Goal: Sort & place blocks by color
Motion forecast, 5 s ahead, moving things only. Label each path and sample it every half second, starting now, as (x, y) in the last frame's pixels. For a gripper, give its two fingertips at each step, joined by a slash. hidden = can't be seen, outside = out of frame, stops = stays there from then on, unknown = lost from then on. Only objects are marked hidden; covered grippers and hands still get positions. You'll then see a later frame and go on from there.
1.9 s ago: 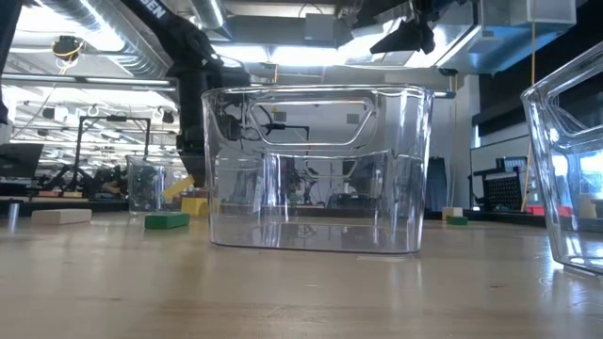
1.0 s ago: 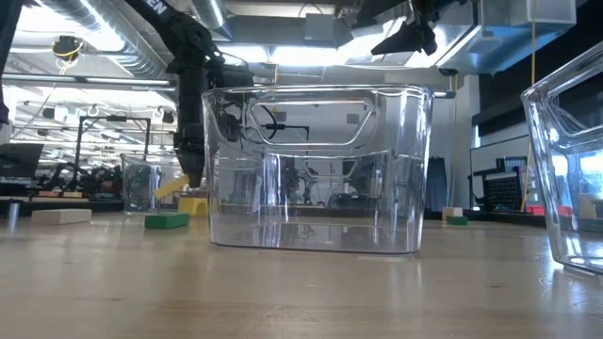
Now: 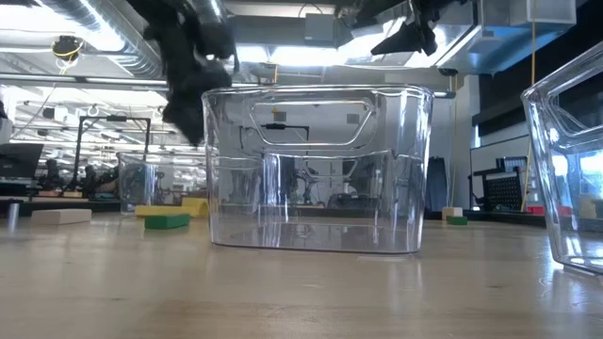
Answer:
robot's left gripper: (197, 145)/(205, 139) (267, 12)/outside outside outside outside outside outside (271, 1)/outside (240, 19)/outside outside outside
robot's right gripper: (358, 22)/(373, 54) (358, 20)/(371, 51) (359, 18)/(371, 51) (367, 28)/(377, 59) (380, 36)/(387, 66) (424, 39)/(428, 68) outside/(404, 35) outside/(402, 34) outside/(402, 35) outside/(403, 41) (405, 1)/(403, 41)

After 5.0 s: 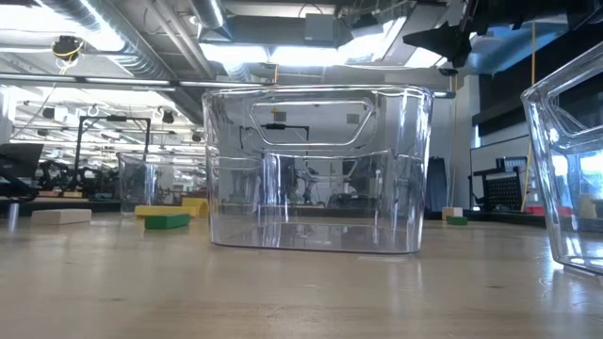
short yellow block: hidden hidden hidden hidden (232, 1) (250, 16) (252, 21) (241, 52) (226, 130) (215, 188) (213, 202)
robot's left gripper: outside outside outside outside (235, 10)/outside (260, 32)/(261, 19) (261, 31)/(261, 18) (256, 33)/(260, 24) (229, 148)/(236, 144) (210, 193)/(219, 192) (207, 201)/(219, 199)

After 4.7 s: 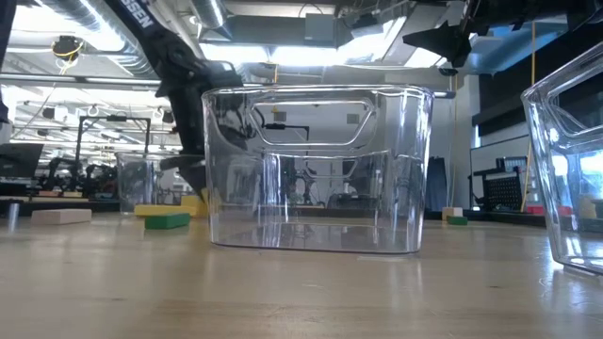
green block: (457, 220) (457, 220) (457, 220) (457, 220) (457, 220) (457, 220) (457, 220) (456, 209) (454, 179) (396, 68) (356, 41)
robot's left gripper: (209, 199)/(218, 198) (212, 196)/(225, 194) (239, 98)/(247, 87) outside outside outside outside outside stops
robot's right gripper: (406, 1)/(403, 41) (406, 1)/(403, 41) outside/(401, 25) outside/(401, 19) (398, 11)/(408, 52) (443, 149)/(482, 148) (439, 194)/(480, 197) (447, 222)/(480, 222) (456, 197)/(468, 197) (386, 48)/(389, 59) (370, 34)/(371, 47)

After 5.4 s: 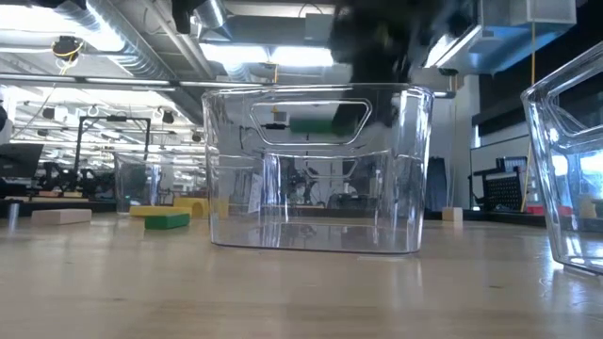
green block: (318, 126) (301, 171) (297, 221) stops
green block: (167, 221) (167, 221) (167, 221) (167, 221) (167, 221) (167, 221) (167, 221) (167, 221) (167, 221) (166, 221) (176, 167)
robot's left gripper: outside outside outside (234, 3)/outside (233, 8)/outside (202, 93)/(213, 77) (151, 166)/(172, 162) (136, 194)/(163, 192) (156, 203)/(182, 200) (154, 217)/(179, 215) (166, 191)/(175, 191)
robot's right gripper: (334, 128)/(336, 136) (313, 171)/(316, 175) (327, 129)/(331, 142) (387, 33)/(393, 58) outside/(390, 10) outside/(391, 17) outside/(393, 28) (393, 8)/(394, 35) stops

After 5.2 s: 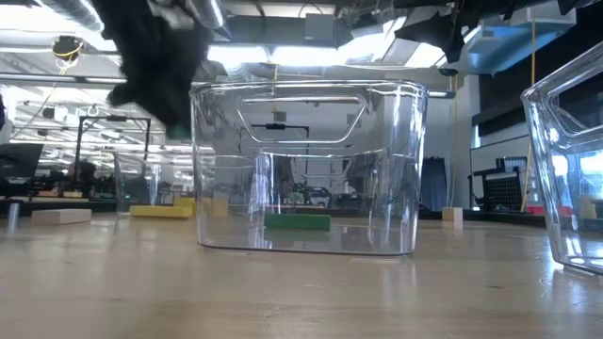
green block: (184, 131) (238, 17) (253, 11) (292, 10) (303, 9) (307, 10) (337, 14) (352, 24) (342, 37) (327, 114) (310, 207)
robot's left gripper: (185, 136)/(192, 132) (236, 28)/(235, 17) (242, 18)/(241, 6) (289, 28)/(289, 16) (299, 18)/(298, 6) (303, 20)/(303, 8) (282, 19)/outside outside stops
robot's right gripper: (392, 9)/(394, 36) (382, 9)/(383, 37) outside/(373, 26) outside/(312, 27) outside/(305, 14) outside/(302, 13) (329, 6)/(329, 21) outside/(362, 14) (336, 8)/(335, 24) (304, 153)/(305, 161) (304, 173)/(307, 185)

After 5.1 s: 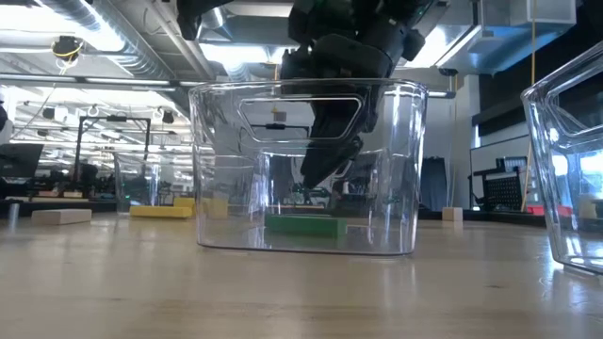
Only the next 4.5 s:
robot's left gripper: outside outside outside outside outside outside (97, 48)/(94, 12) outside outside outside
robot's right gripper: (304, 173)/(307, 185) (354, 76)/(348, 94) outside/(377, 12) outside outside outside outside/(379, 1) outside/(380, 12) outside/(381, 19) outside/(381, 22)

